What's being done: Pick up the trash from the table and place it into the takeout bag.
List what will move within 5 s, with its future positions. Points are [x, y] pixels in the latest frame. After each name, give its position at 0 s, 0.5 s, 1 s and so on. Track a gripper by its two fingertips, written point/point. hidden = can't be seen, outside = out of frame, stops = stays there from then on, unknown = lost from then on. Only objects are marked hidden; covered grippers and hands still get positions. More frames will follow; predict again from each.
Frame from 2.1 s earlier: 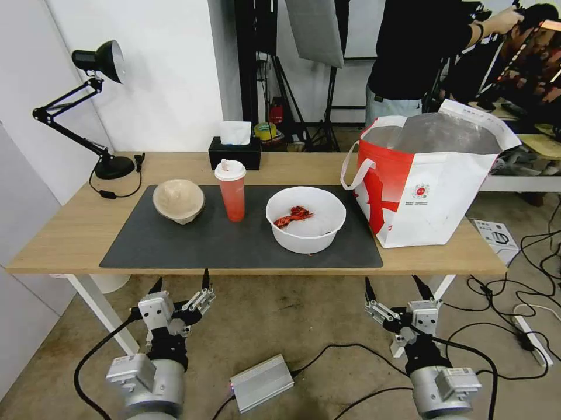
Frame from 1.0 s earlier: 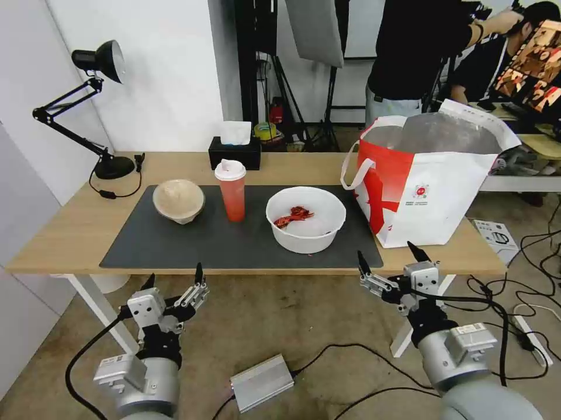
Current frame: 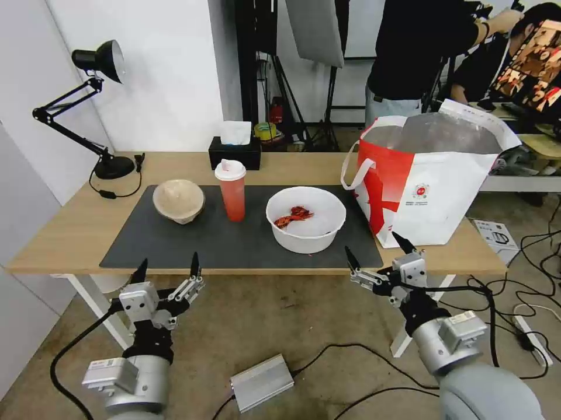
robot's left gripper: [145, 264]/[197, 255] [148, 269]/[198, 260] [145, 269]/[196, 261] [143, 270]/[194, 261] [145, 270]/[196, 262] [144, 272]/[196, 264] [144, 273]/[196, 265] stops
robot's right gripper: [395, 234]/[347, 248] [380, 214]/[338, 236] [361, 205]/[325, 235] [340, 195]/[309, 229] [320, 199]/[294, 236] [308, 202]/[287, 239] [308, 208]/[288, 244] [307, 206]/[288, 241] [308, 206]/[289, 241] [303, 213]/[285, 247] [301, 213]/[283, 247]

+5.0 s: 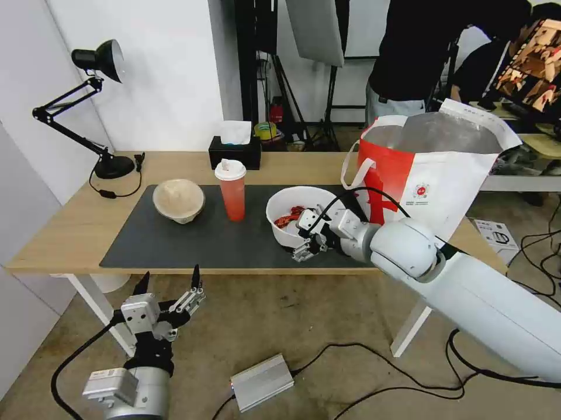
robot's left gripper: [147, 276]/[198, 267] [145, 277]/[196, 268] [145, 281]/[196, 272] [145, 284]/[196, 275] [144, 286]/[195, 277] [144, 287]/[195, 278] [142, 287]/[194, 278] stops
robot's right gripper: [301, 213]/[283, 247] [302, 213]/[283, 247] [299, 210]/[280, 243] [292, 208]/[272, 239] [292, 216]/[271, 246] [294, 219]/[273, 248] [295, 219]/[274, 247] [295, 222]/[275, 250] [296, 225]/[275, 252] [287, 236]/[276, 249] [280, 243]/[280, 243]

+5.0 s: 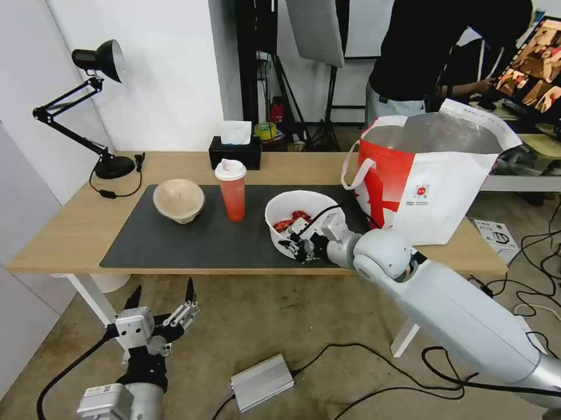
white plastic bowl with crayfish shells: [305, 225] [307, 226] [318, 210] [319, 194] [315, 186] [314, 170] [320, 147] [336, 119] [360, 91] [379, 89] [397, 105]
robot's right gripper: [280, 243]/[280, 243] [280, 241]/[280, 241] [290, 220]/[290, 220] [291, 202]/[291, 202] [281, 198]/[281, 198] [281, 180]/[281, 180] [292, 143]/[292, 144] [305, 115]/[304, 115] [327, 85]/[327, 85] [349, 75]/[349, 75] [371, 101]/[371, 101]

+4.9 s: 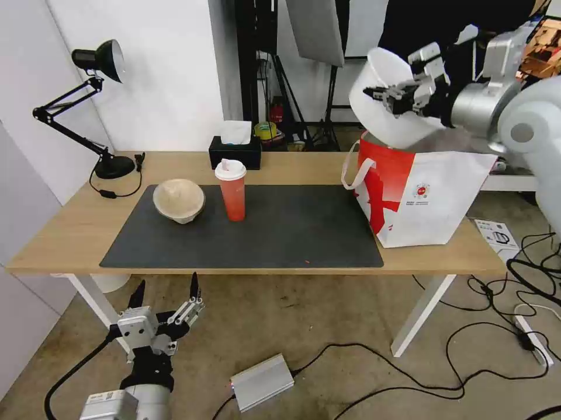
white plastic bowl with crayfish shells: [396, 101] [401, 123] [399, 134] [402, 136] hidden hidden hidden hidden hidden hidden hidden
robot's right gripper: [366, 89]/[366, 89] [373, 117]/[373, 117] [372, 126]/[372, 126] [377, 124]/[373, 126] [390, 116]/[366, 125] [399, 111]/[366, 123] [413, 93]/[369, 110] [421, 109]/[368, 121] [419, 148]/[362, 157] [404, 189]/[348, 198] [391, 234]/[339, 238]

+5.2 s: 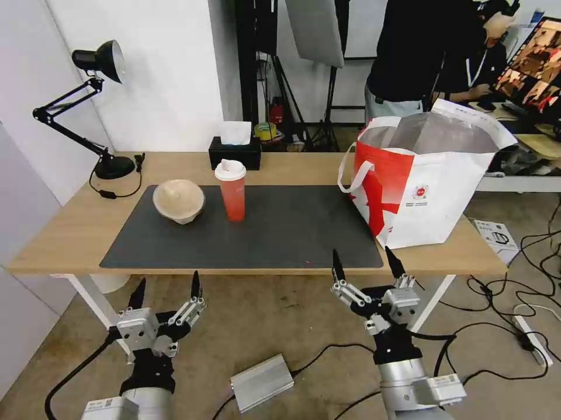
robot's right gripper: [387, 248]/[336, 253] [395, 261]/[343, 264] [402, 268]/[350, 268] [405, 270]/[352, 270] [393, 255]/[342, 258] [365, 226]/[315, 239] [329, 219]/[283, 245] [300, 228]/[259, 256] [295, 216]/[255, 241] [294, 213]/[257, 236] [288, 210]/[253, 228]

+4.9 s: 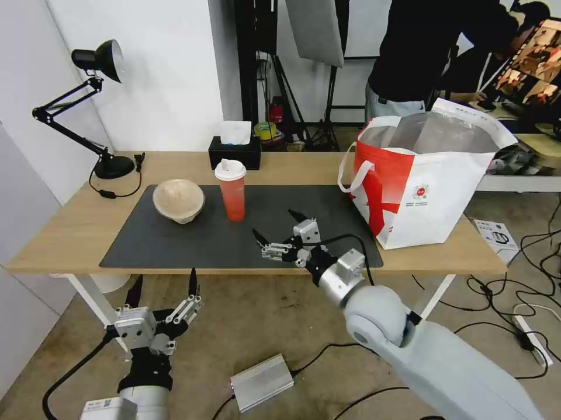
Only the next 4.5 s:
robot's right gripper: [289, 211]/[254, 231] [282, 201]/[248, 218] [277, 192]/[243, 208] [269, 187]/[236, 202] [262, 184]/[230, 198] [257, 183]/[226, 196] [252, 183]/[221, 196] stops

